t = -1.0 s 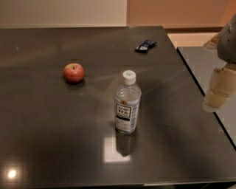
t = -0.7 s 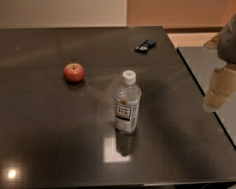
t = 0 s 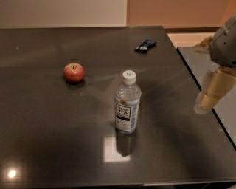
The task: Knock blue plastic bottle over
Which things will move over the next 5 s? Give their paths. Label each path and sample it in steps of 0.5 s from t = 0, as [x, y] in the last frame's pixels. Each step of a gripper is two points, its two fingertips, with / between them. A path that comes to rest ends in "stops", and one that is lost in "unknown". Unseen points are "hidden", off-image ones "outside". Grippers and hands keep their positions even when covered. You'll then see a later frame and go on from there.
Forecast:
clear plastic bottle with blue and white label: [128, 104] [128, 104] [128, 104] [128, 104] [128, 104] [127, 104] [129, 100] [135, 92] [146, 82] [153, 84] [155, 89]
robot gripper with beige fingers: [199, 112]/[193, 49] [188, 118]/[180, 55] [165, 132]/[151, 70] [149, 132]/[137, 71] [138, 128]/[130, 73] [130, 117]/[127, 79] [129, 106]/[129, 79] [134, 100]/[133, 73] [140, 90]/[140, 65] [146, 92]/[143, 67] [148, 96]/[143, 72]

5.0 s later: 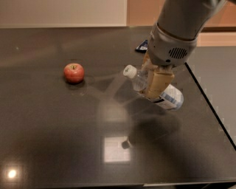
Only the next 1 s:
clear plastic bottle with blue and white label: [155, 89] [151, 96] [149, 102]
robot gripper with beige fingers: [148, 96]/[143, 72] [147, 104]/[140, 81] [145, 110]/[138, 88]

